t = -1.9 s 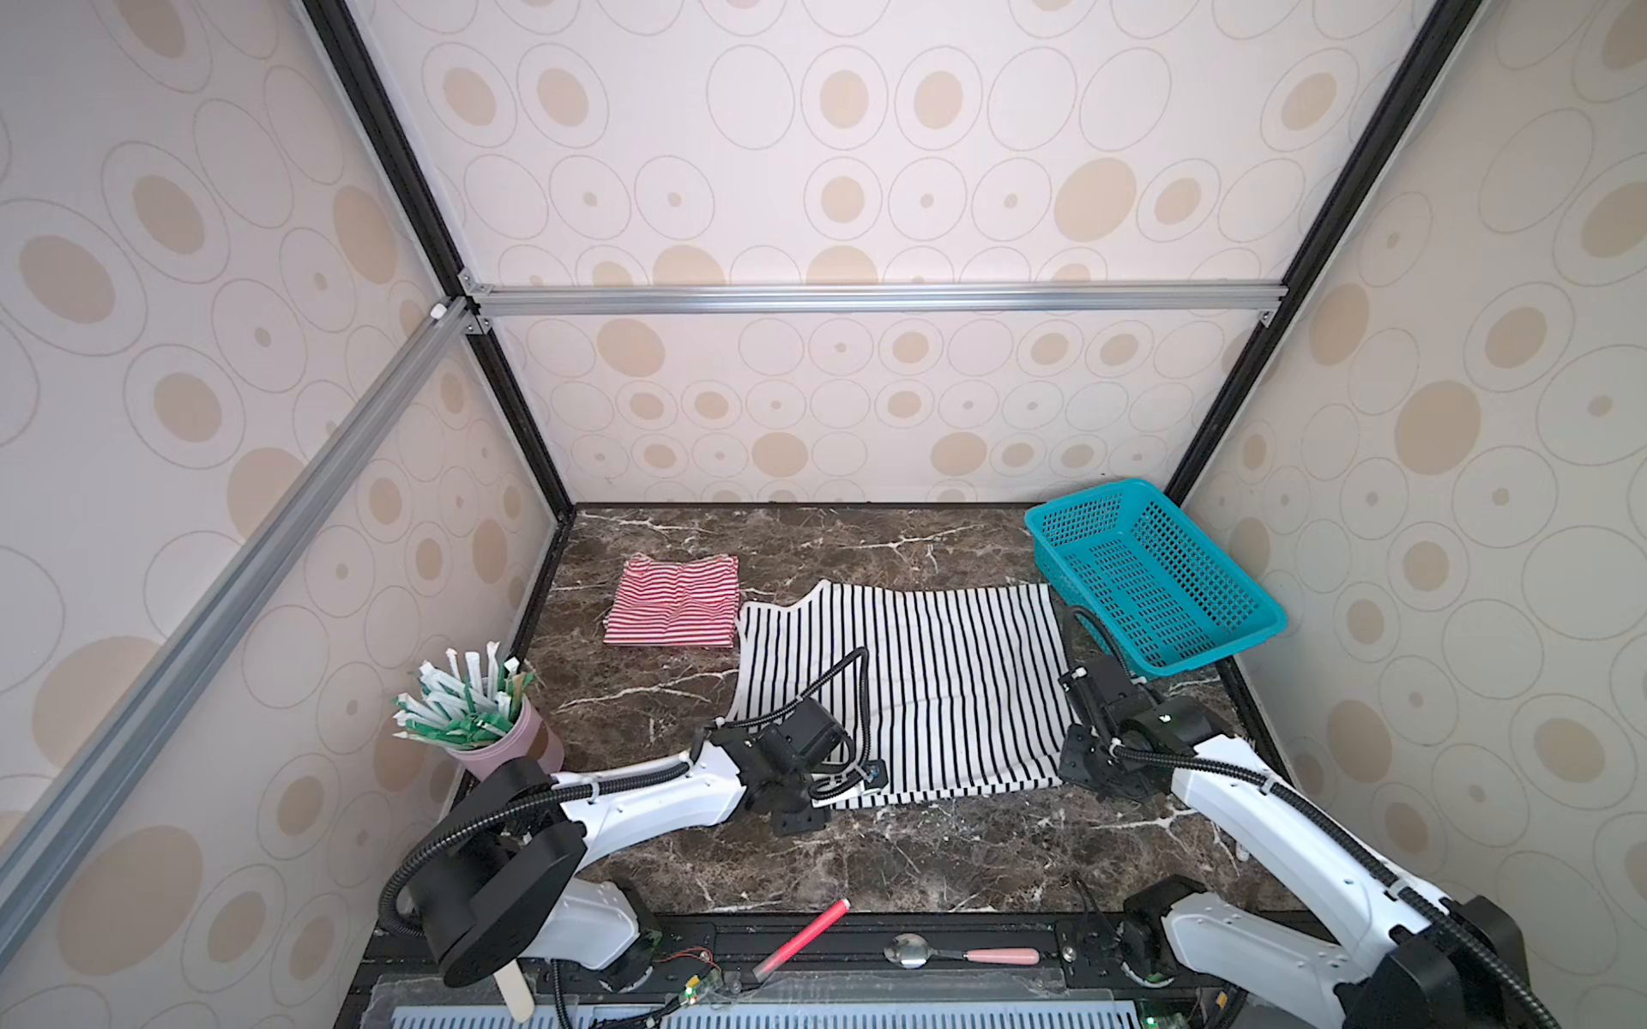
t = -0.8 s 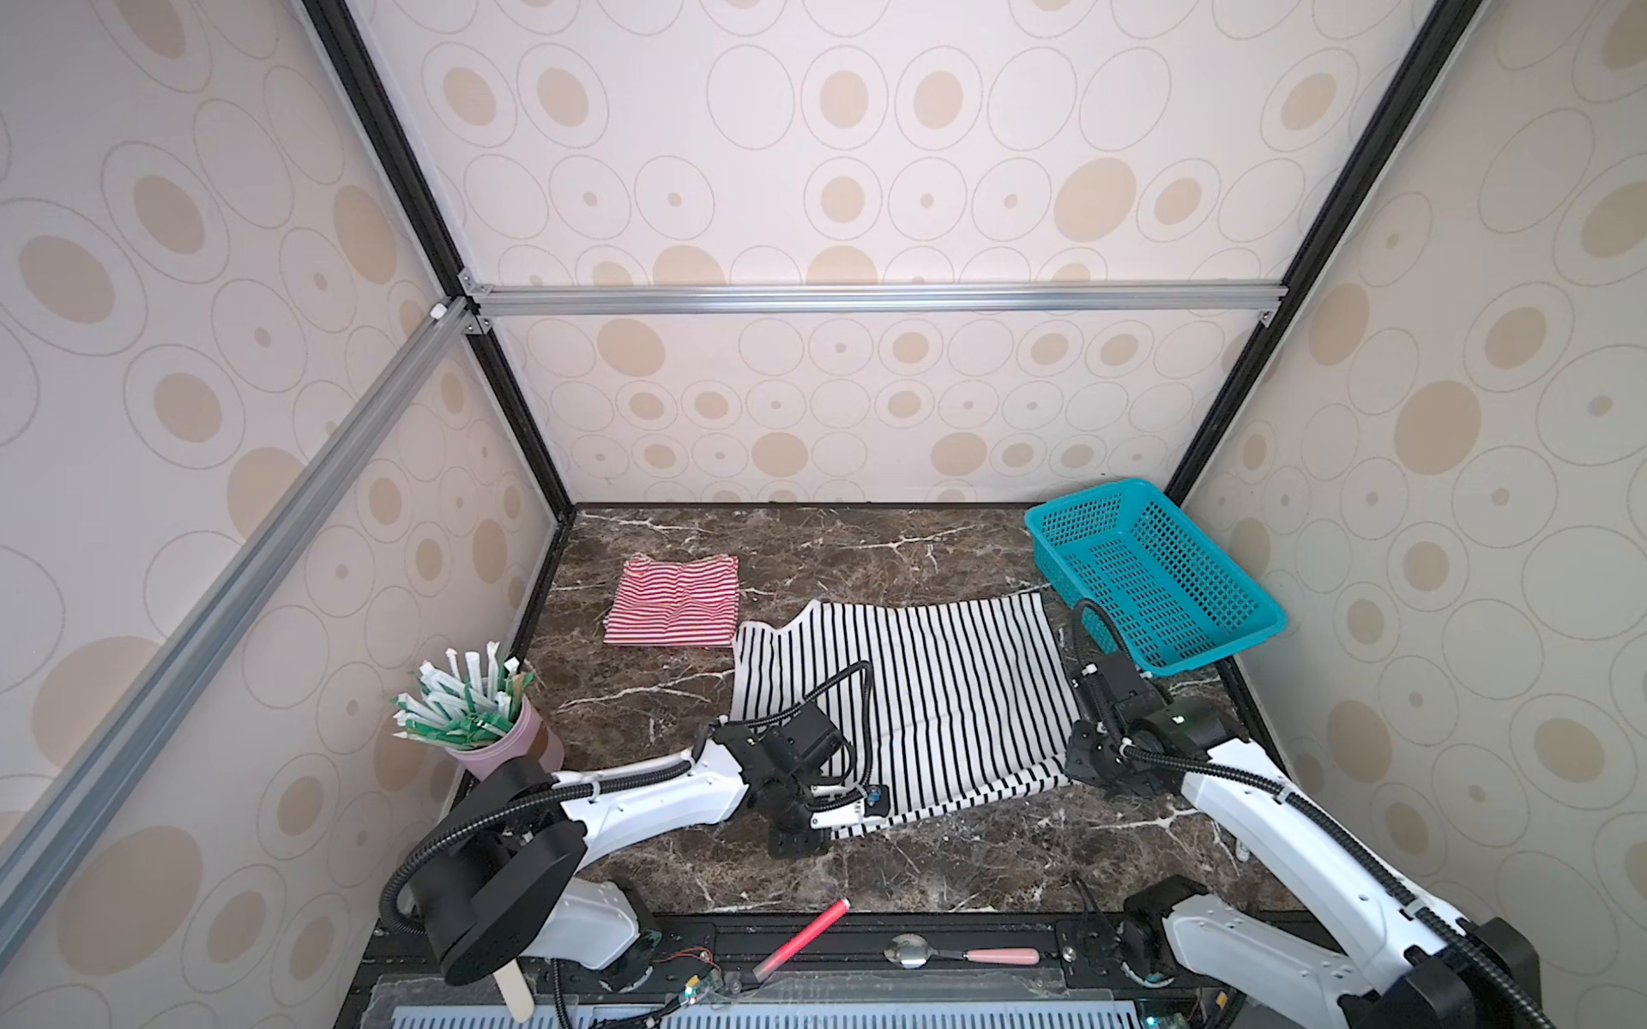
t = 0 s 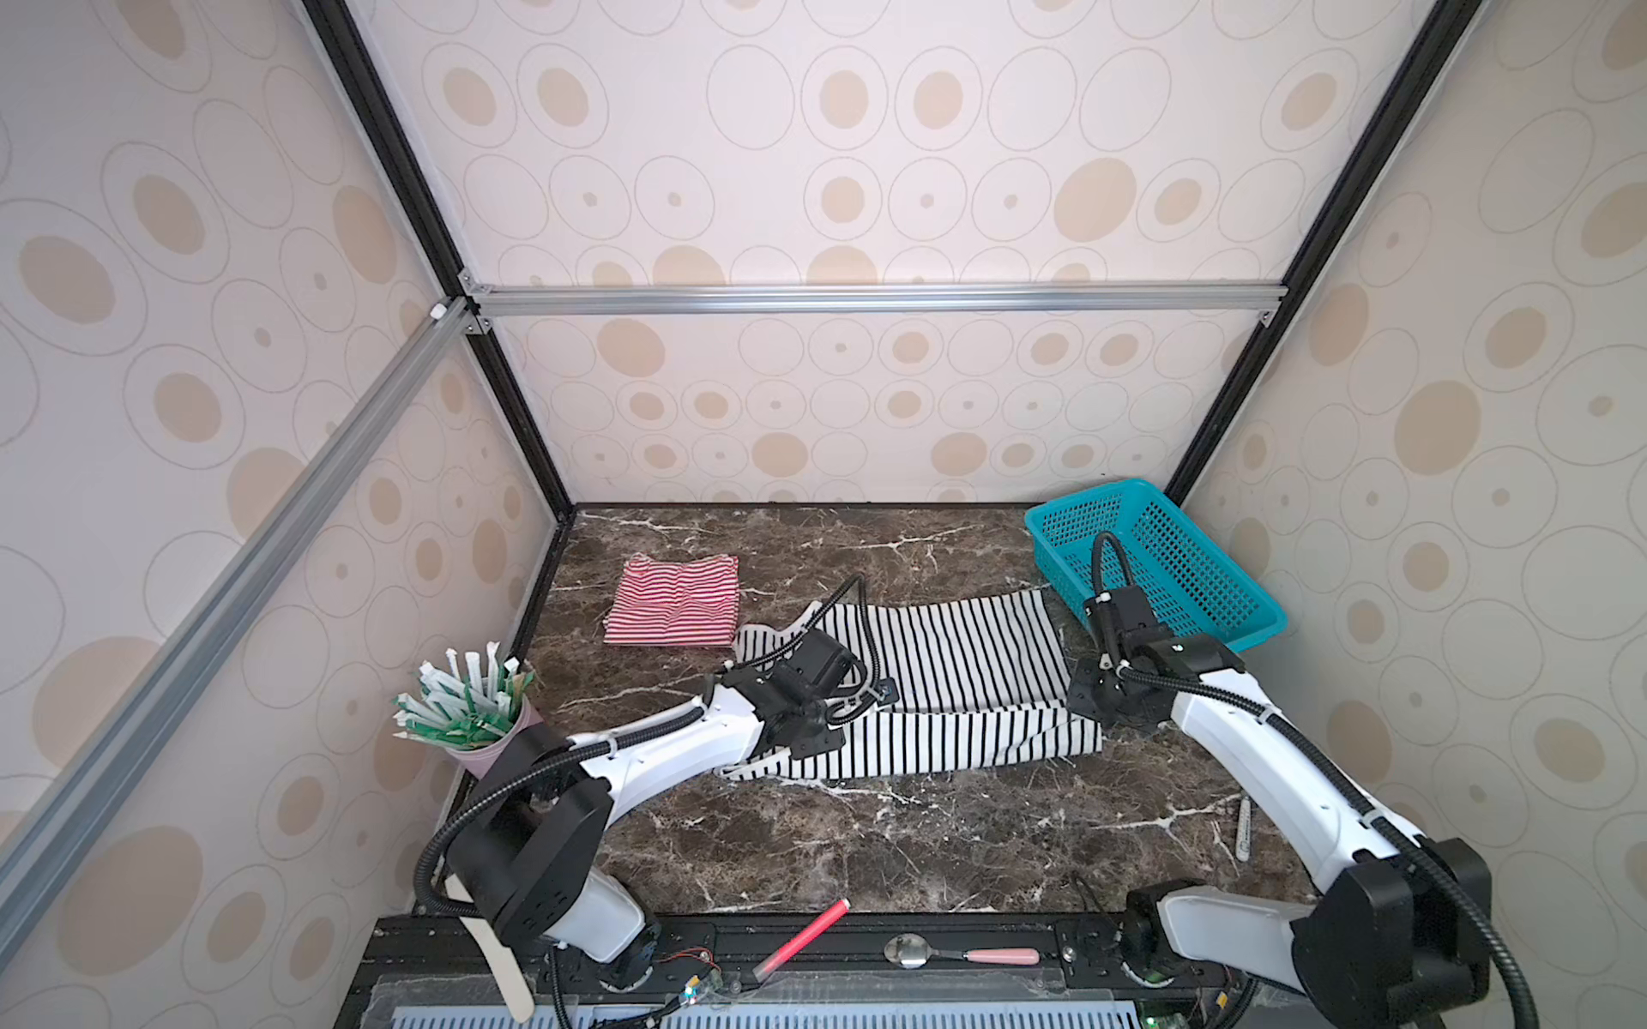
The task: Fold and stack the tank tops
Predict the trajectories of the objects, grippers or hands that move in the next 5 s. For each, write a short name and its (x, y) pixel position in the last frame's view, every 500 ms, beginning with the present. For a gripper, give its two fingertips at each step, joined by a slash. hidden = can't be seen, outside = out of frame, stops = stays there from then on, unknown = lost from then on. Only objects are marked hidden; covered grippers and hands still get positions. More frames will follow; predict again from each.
left gripper: (823, 749)/(834, 738) (829, 725)/(839, 718) (823, 727)/(833, 718) (809, 751)/(821, 741) (794, 779)/(807, 768) (787, 787)/(800, 775) (787, 787)/(800, 777) (782, 789)/(795, 779) (782, 796)/(795, 785) (785, 807)/(798, 794) (786, 813)/(799, 800)
right gripper: (1068, 697)/(1073, 707) (1058, 671)/(1063, 682) (1054, 679)/(1061, 693) (1041, 710)/(1050, 727) (1033, 746)/(1044, 762) (1047, 751)/(1057, 767) (1064, 738)/(1075, 754) (1070, 736)/(1078, 749) (1070, 731)/(1078, 744) (1069, 723)/(1076, 735) (1071, 715)/(1078, 728)

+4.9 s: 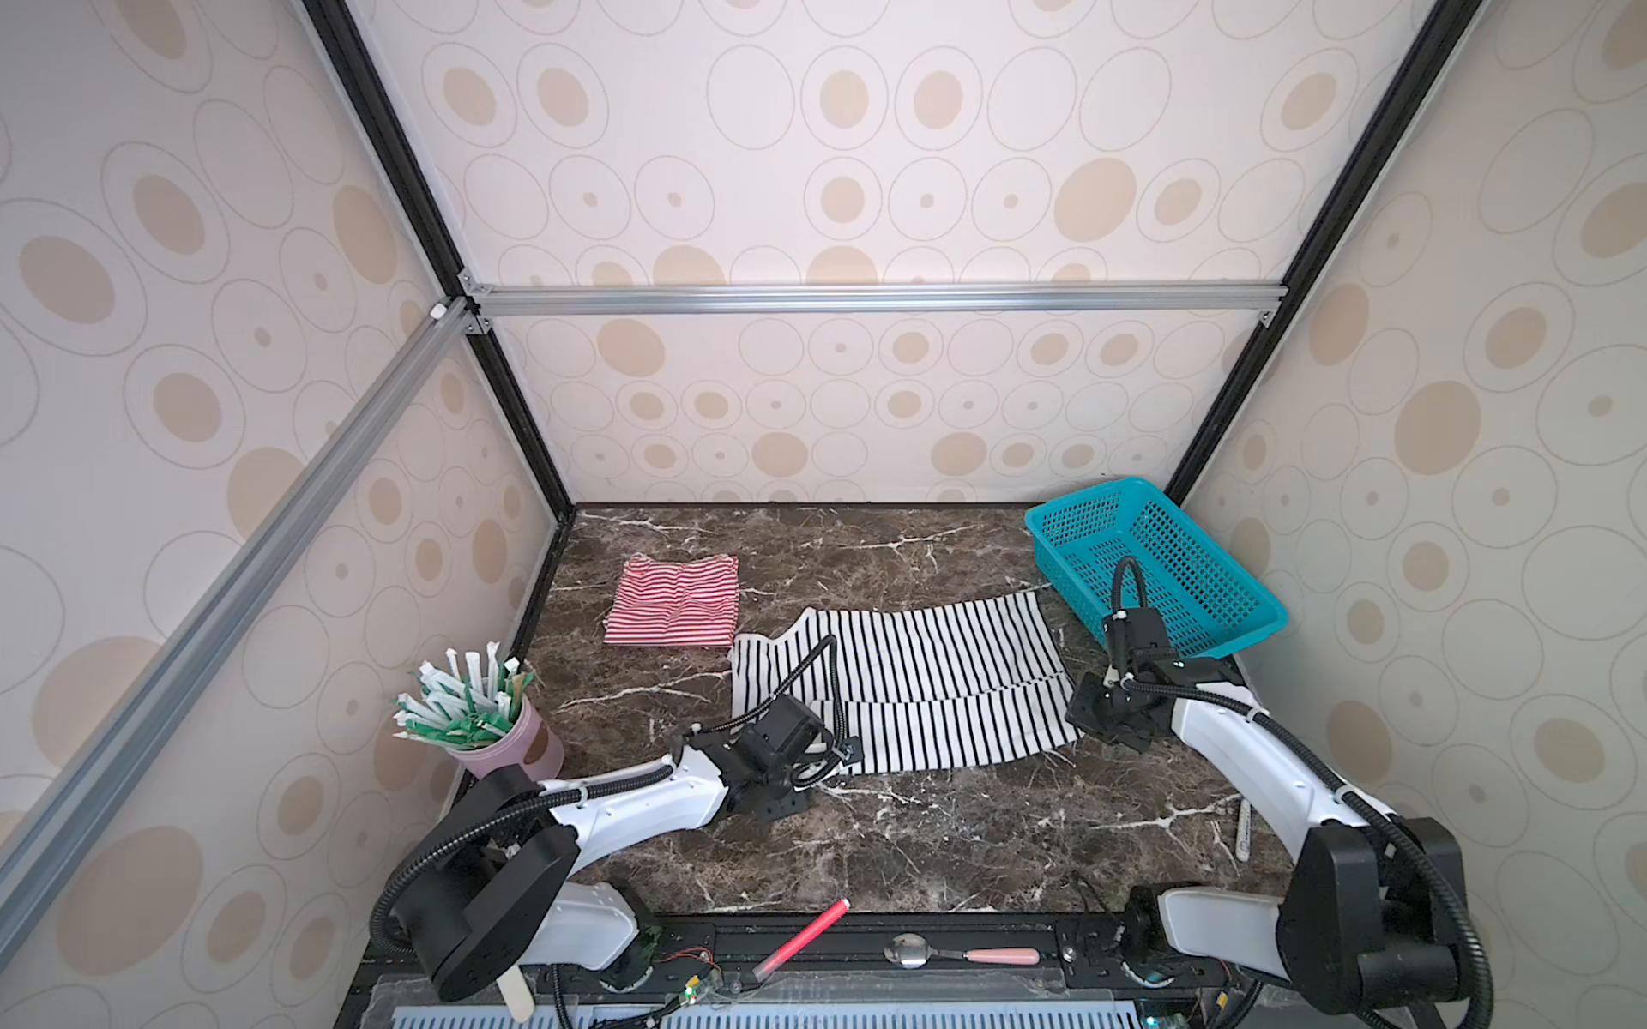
black and white striped tank top: (908, 687) (908, 687) (911, 687) (904, 691) (898, 703) (892, 717) (884, 731) (874, 743) (862, 756) stops
left gripper: (787, 813)/(800, 800) (782, 813)/(795, 800) (793, 782)/(806, 772) (788, 786)/(801, 776) (781, 791)/(794, 781) (774, 797)/(787, 787) (766, 803)/(779, 793) (758, 811)/(771, 801) (746, 815)/(759, 805) (767, 756)/(782, 743) (762, 695)/(777, 682)
right gripper: (1071, 715)/(1078, 728) (1071, 715)/(1078, 728) (1065, 723)/(1073, 736) (1025, 731)/(1032, 744) (1008, 738)/(1016, 751) (997, 745)/(1005, 758) (987, 755)/(995, 768) (977, 771)/(985, 784) (968, 795)/(975, 808) (993, 689)/(1004, 707) (1014, 641)/(1027, 656)

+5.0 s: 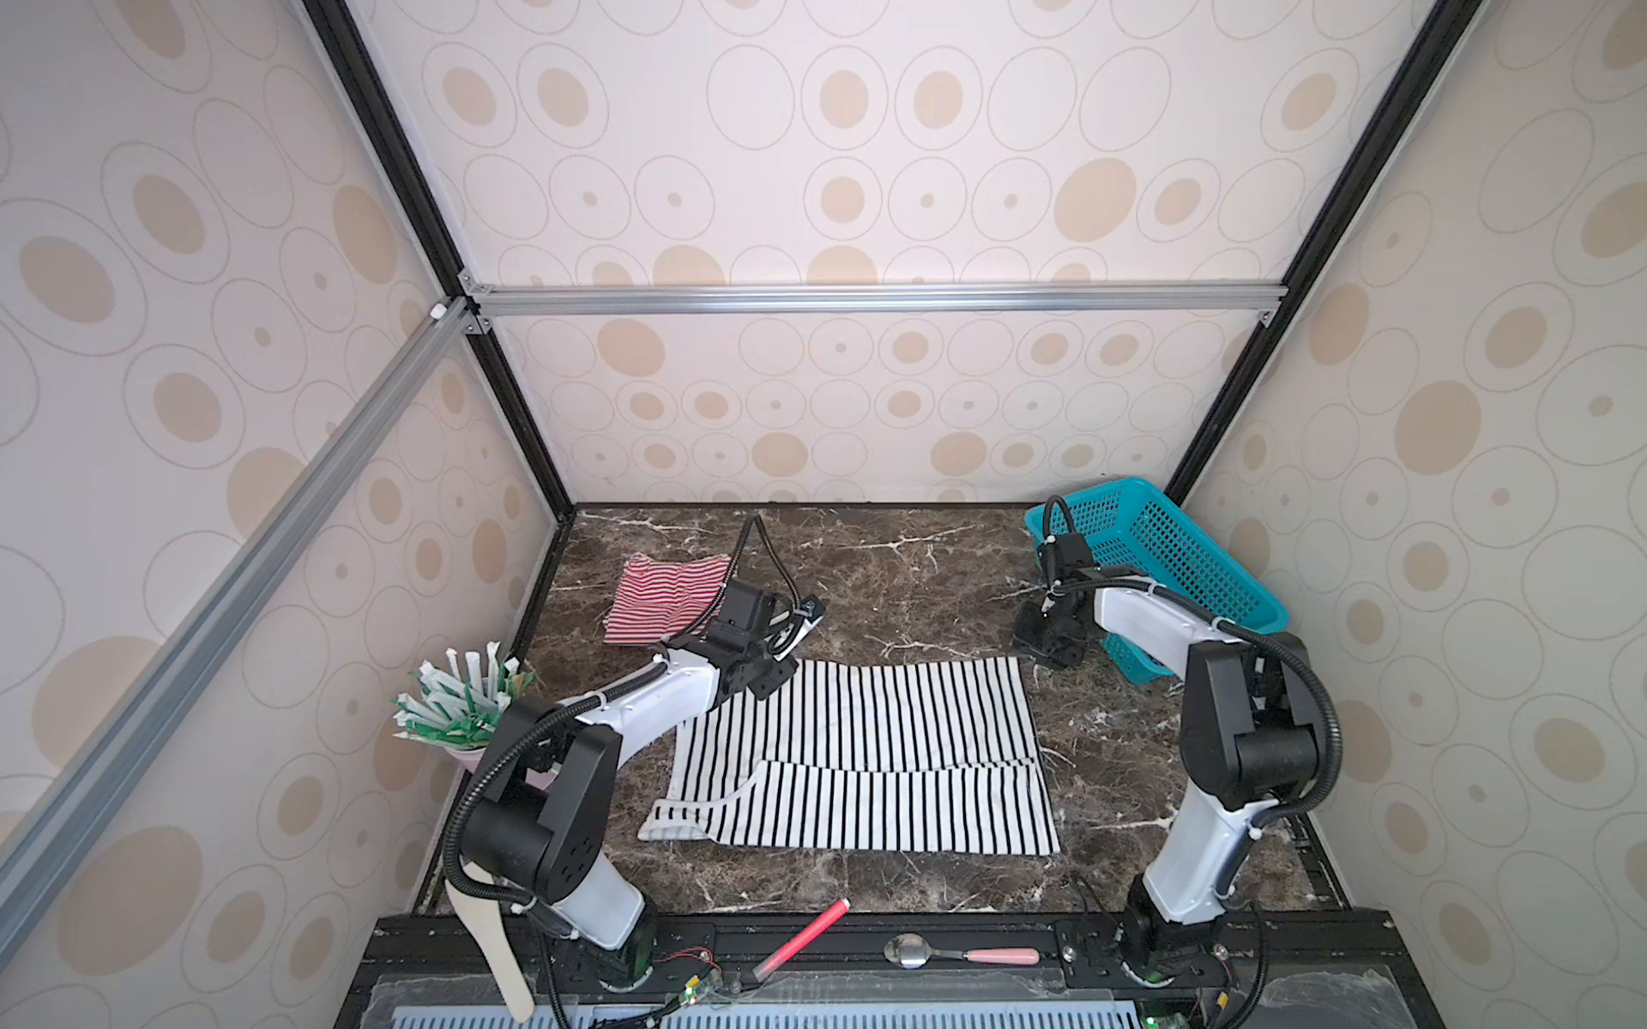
left gripper: (762, 695)/(777, 682) (763, 692)/(776, 680) (764, 689)/(775, 678) (763, 686)/(773, 675) (762, 688)/(772, 678) (760, 687)/(770, 677) (756, 714)/(766, 704) (751, 749)/(762, 738) (747, 783)/(757, 773) (741, 792)/(753, 781) (734, 788)/(747, 775)
right gripper: (1014, 641)/(1027, 656) (1011, 638)/(1023, 652) (1008, 635)/(1019, 649) (1006, 633)/(1017, 646) (1004, 635)/(1014, 648) (1008, 637)/(1016, 648) (1016, 661)/(1023, 671) (1024, 689)/(1030, 699) (1033, 717)/(1038, 728) (1037, 729)/(1043, 741) (1035, 735)/(1043, 748)

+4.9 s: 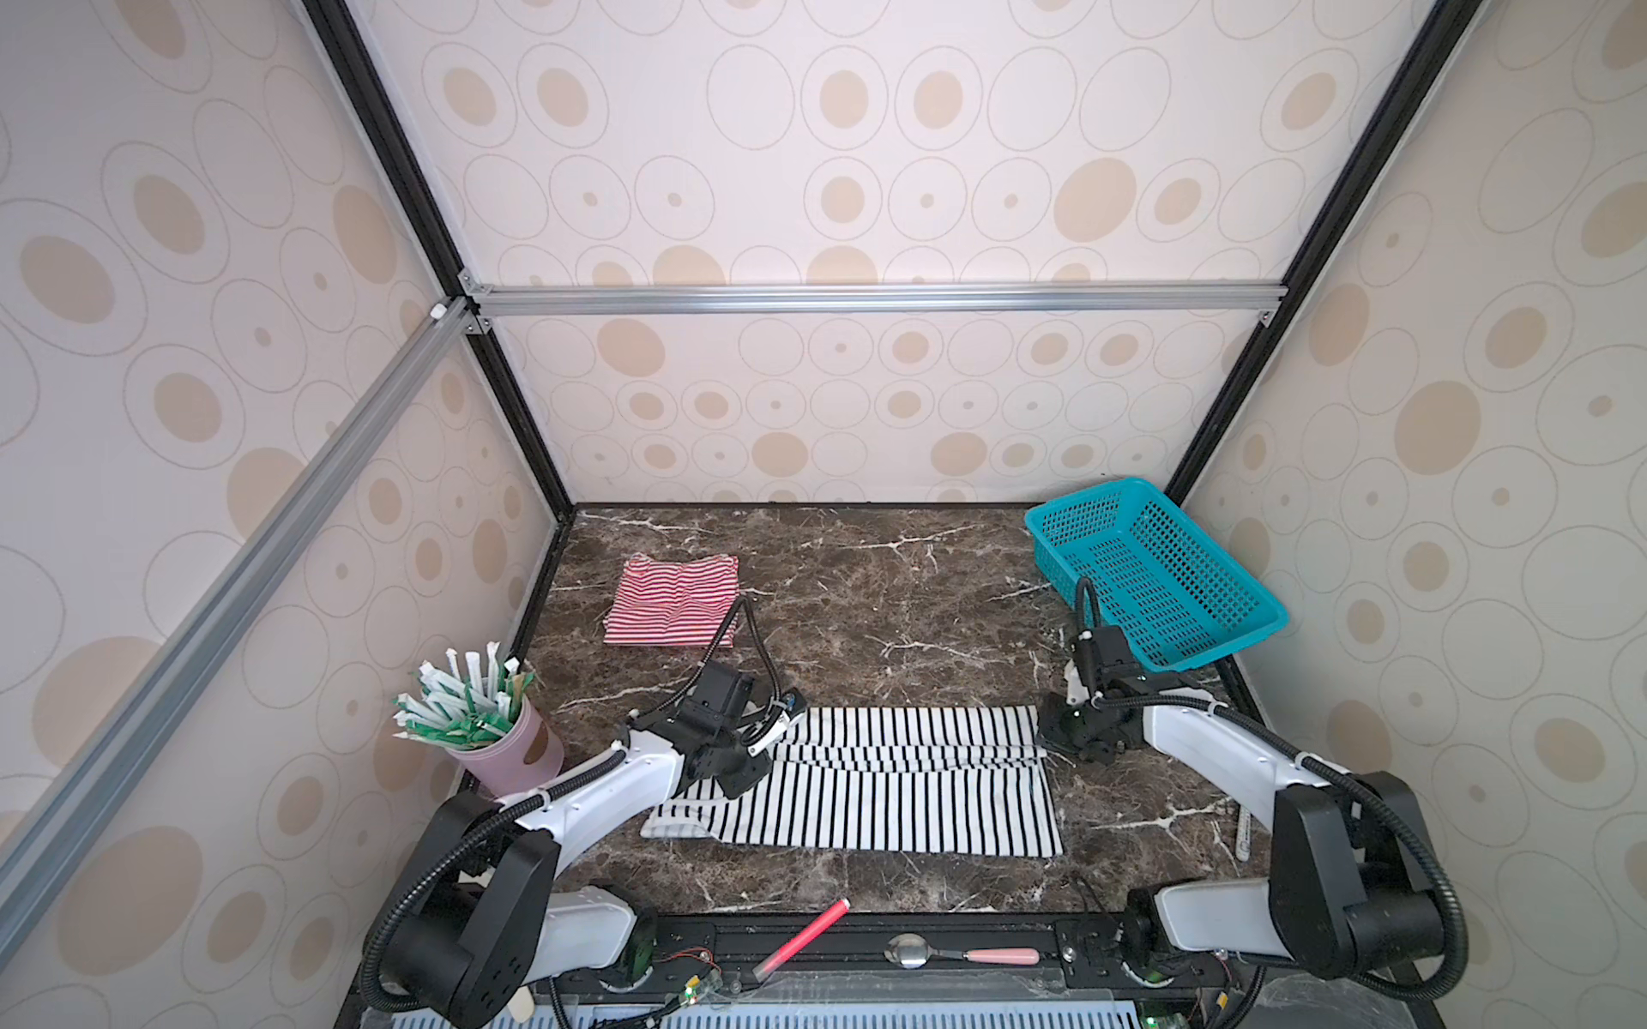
left gripper: (736, 795)/(749, 782) (725, 762)/(742, 747) (715, 729)/(735, 712) (682, 744)/(703, 728) (669, 758)/(690, 743) (665, 767)/(686, 752) (661, 777)/(682, 761) (695, 777)/(713, 763) (729, 777)/(743, 765) (750, 774)/(763, 764) (761, 757)/(774, 747)
right gripper: (1040, 736)/(1047, 749) (1017, 735)/(1026, 747) (995, 733)/(1005, 746) (997, 741)/(1005, 754) stops

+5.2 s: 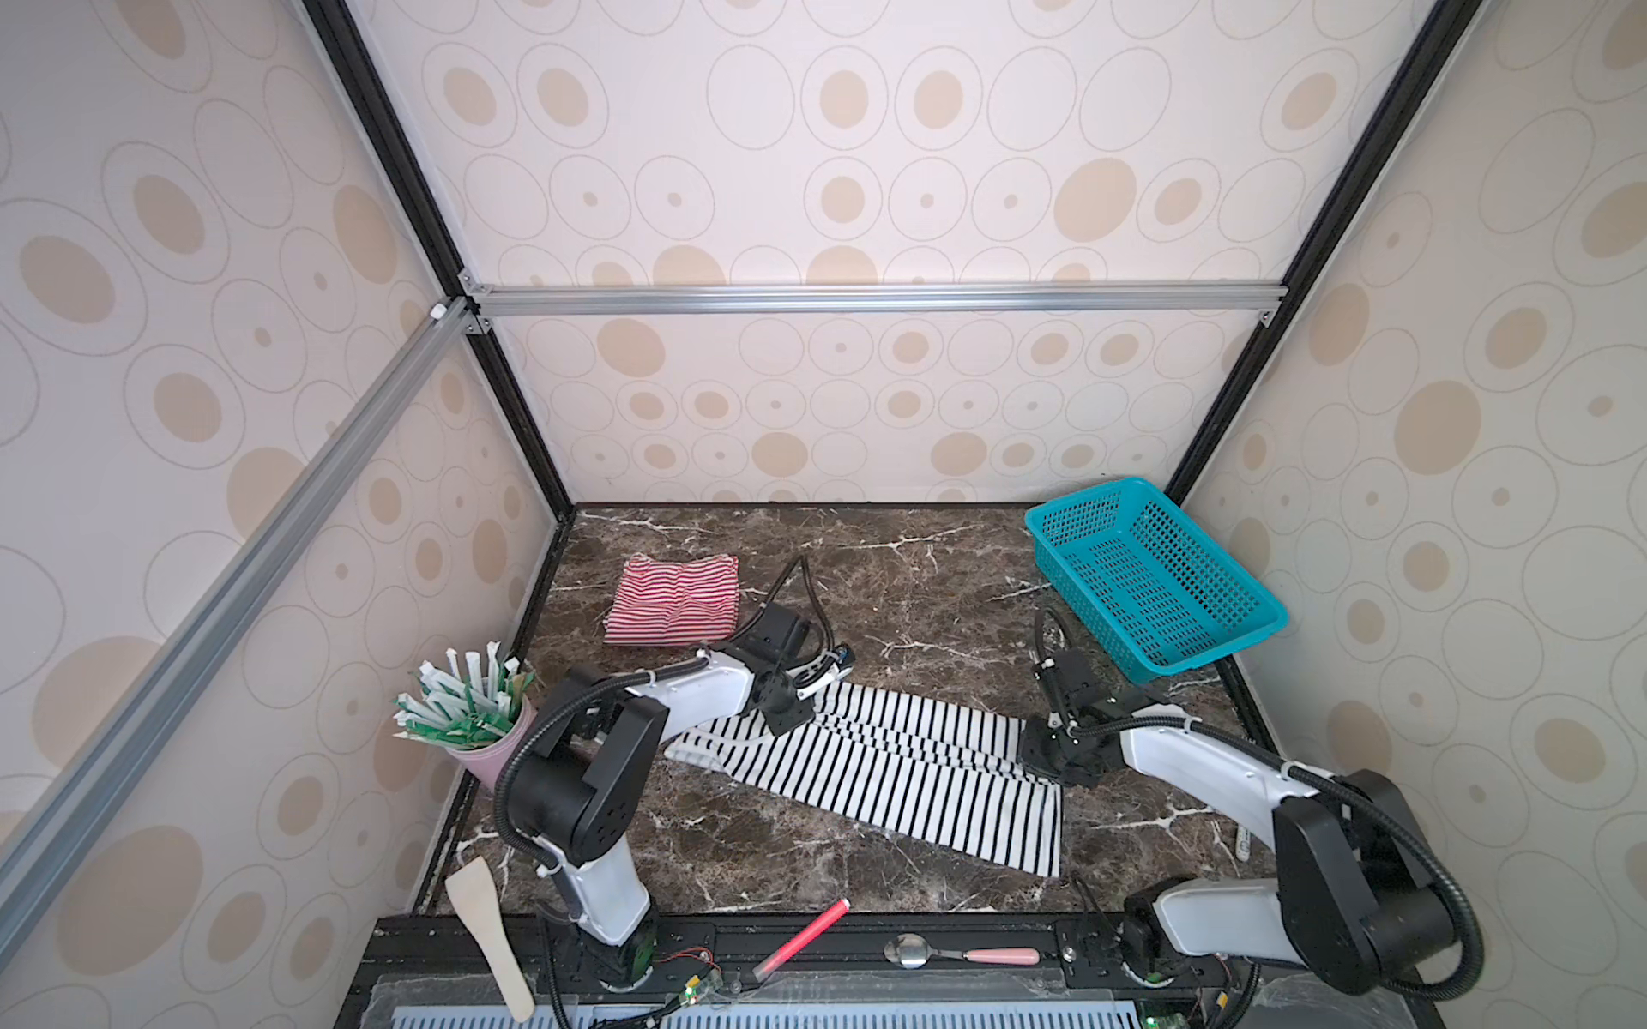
black and white striped tank top: (885, 761) (939, 741) (931, 680) (918, 682) (915, 682) (895, 675) (872, 673) stops
left gripper: (785, 728)/(798, 718) (860, 679)/(872, 671) (868, 618)/(881, 610) (847, 636)/(860, 628) (837, 662)/(850, 655) (832, 647)/(845, 641) (824, 634)/(837, 629) (801, 659)/(817, 652) (772, 699)/(791, 688) (763, 743)/(784, 725) (781, 794)/(799, 778)
right gripper: (1022, 756)/(1029, 769) (1058, 764)/(1065, 777) (1040, 762)/(1047, 775) (1026, 729)/(1033, 742) (1007, 707)/(1015, 720) (960, 731)/(968, 743) (908, 765)/(916, 778) (905, 781)/(914, 794) (924, 790)/(934, 805) (936, 799)/(947, 813) (930, 779)/(935, 790)

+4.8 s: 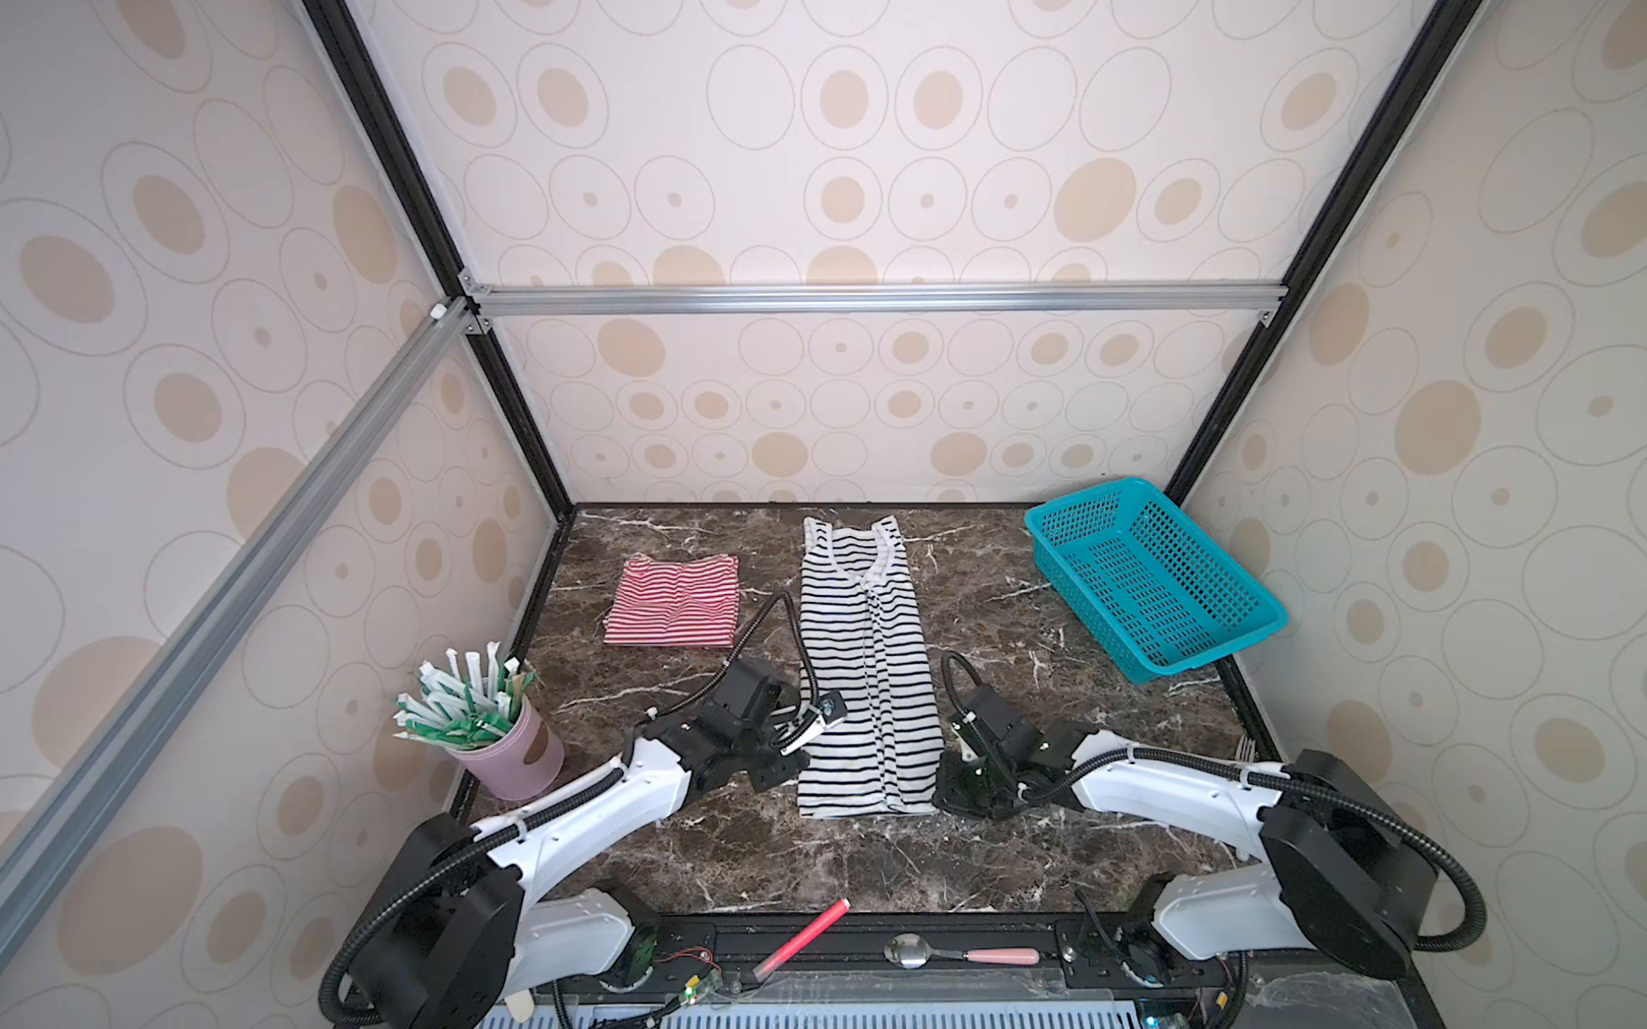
black and white striped tank top: (865, 674) (865, 665) (865, 658) (865, 656) (865, 654) (865, 637) (865, 618) stops
left gripper: (775, 785)/(795, 767) (789, 805)/(804, 790) (802, 822)/(812, 809) (806, 824)/(816, 812) (805, 815)/(815, 803) (807, 765)/(817, 754) (810, 689)/(820, 679) (808, 652)/(819, 642) (800, 645)/(817, 633) (795, 693)/(813, 678) (787, 720)/(809, 703)
right gripper: (934, 797)/(939, 808) (925, 759)/(930, 769) (919, 729)/(924, 740) (919, 725)/(925, 736) (925, 729)/(930, 739) (934, 700)/(939, 710) (931, 632)/(936, 642) (921, 605)/(927, 614) (917, 603)/(926, 617) (926, 657)/(938, 672) (929, 676)/(942, 693)

